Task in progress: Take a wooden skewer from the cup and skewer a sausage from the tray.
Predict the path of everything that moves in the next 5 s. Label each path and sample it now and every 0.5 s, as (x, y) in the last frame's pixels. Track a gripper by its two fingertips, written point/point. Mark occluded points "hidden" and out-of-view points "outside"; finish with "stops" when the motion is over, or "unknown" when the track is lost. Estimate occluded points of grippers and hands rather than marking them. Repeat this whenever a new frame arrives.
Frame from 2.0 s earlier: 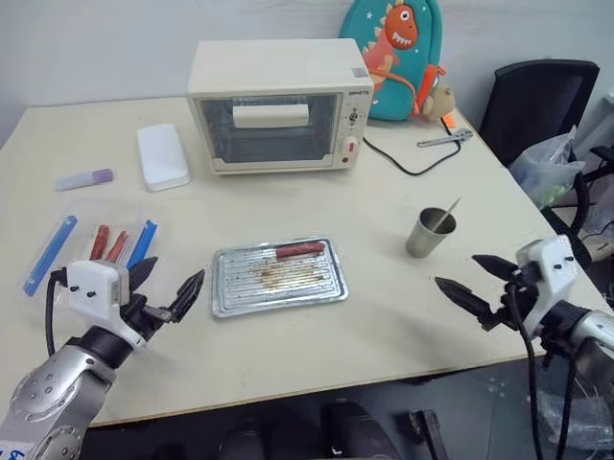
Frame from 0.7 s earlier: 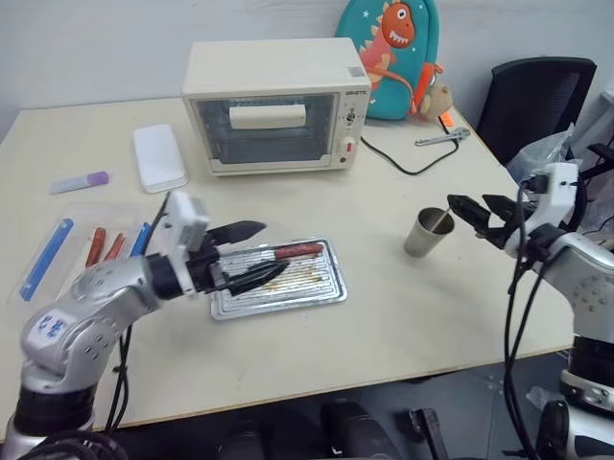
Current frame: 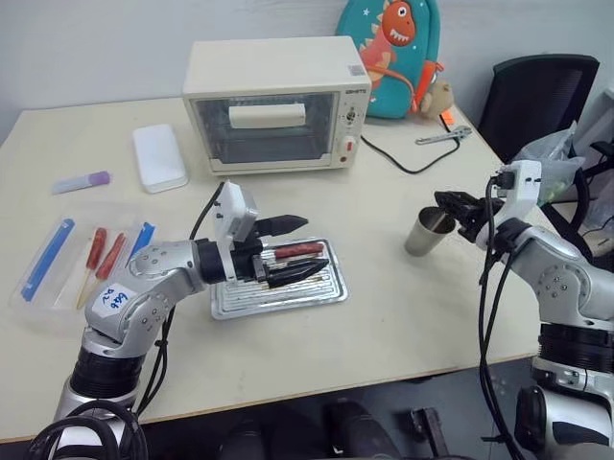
wooden skewer: (437, 223) (434, 223) (421, 196) (389, 135) (359, 138) (361, 141) (359, 144) (359, 143) (361, 142) (335, 149) (244, 198)
left gripper: (309, 221)/(330, 261) (310, 212)/(331, 254) (316, 199)/(339, 240) (326, 172)/(355, 213) (335, 143)/(359, 160) (351, 145)/(372, 164) (356, 140)/(372, 153) (357, 141)/(369, 147) (360, 140)/(367, 144) (329, 150)/(336, 155) (235, 199)/(240, 206)
right gripper: (435, 194)/(446, 193) (435, 193)/(442, 191) (430, 158)/(436, 155) (413, 78)/(419, 74) (384, 84)/(390, 81) (387, 90)/(392, 87) (385, 94)/(390, 91) (385, 92)/(391, 89) (388, 94)/(395, 91) (377, 112)/(389, 108) (333, 191)/(344, 176)

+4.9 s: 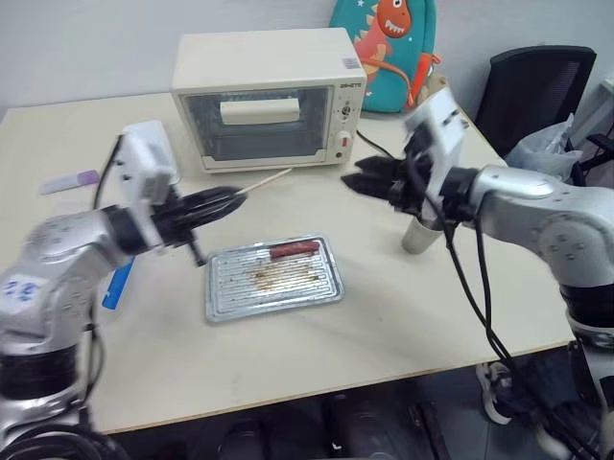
wooden skewer: (250, 188) (218, 237) (211, 247) (215, 242) (217, 241) (217, 238) (218, 235) (221, 236) (238, 249) (255, 254) (261, 256)
red sausage: (298, 249) (298, 249) (288, 249) (283, 250) (281, 256) (281, 256) (281, 256) (289, 256) (333, 245) stops
left gripper: (242, 189)/(247, 196) (209, 238)/(213, 245) (202, 247)/(206, 255) (204, 242)/(208, 250) (207, 241)/(211, 248) (208, 238)/(212, 245) (209, 235)/(213, 242) (213, 236)/(216, 244) (225, 253)/(228, 261) (238, 254)/(241, 262) (243, 255)/(246, 263)
right gripper: (341, 178)/(354, 163) (301, 243)/(302, 226) (290, 256)/(290, 240) (281, 261)/(282, 242) (279, 262)/(280, 249) (279, 261)/(280, 250) (278, 261)/(281, 250) (287, 261)/(290, 250) (333, 254)/(332, 239) stops

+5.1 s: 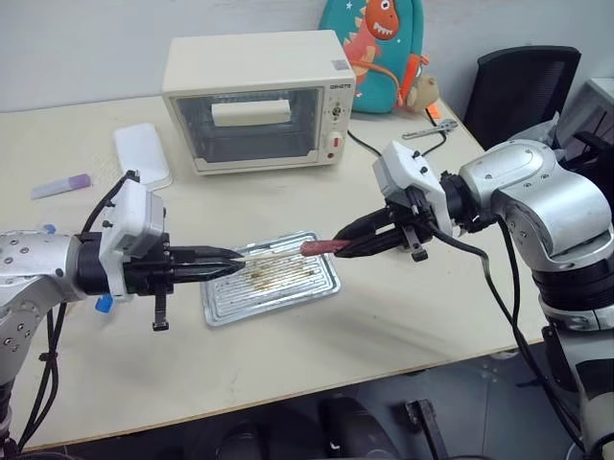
wooden skewer: (262, 257) (270, 254) (265, 253) (266, 251) (268, 253) (270, 253) (282, 254) (292, 253) (235, 234) (155, 246) (103, 275)
red sausage: (334, 246) (330, 255) (344, 247) (344, 250) (342, 251) (341, 250) (335, 252) (333, 253) (268, 222) (181, 224) (123, 247)
left gripper: (244, 255)/(247, 264) (253, 252)/(255, 261) (246, 251)/(248, 260) (248, 249)/(250, 257) (249, 250)/(251, 259) (252, 250)/(254, 259) (265, 251)/(267, 260) (276, 249)/(278, 258) (220, 235)/(223, 242) (137, 235)/(147, 242) (75, 241)/(95, 247)
right gripper: (334, 255)/(333, 240) (329, 264)/(328, 248) (343, 256)/(342, 241) (341, 258)/(340, 244) (341, 259)/(340, 245) (339, 258)/(338, 243) (333, 261)/(331, 245) (329, 268)/(323, 243) (330, 244)/(324, 208) (318, 231)/(315, 183) (308, 227)/(306, 175)

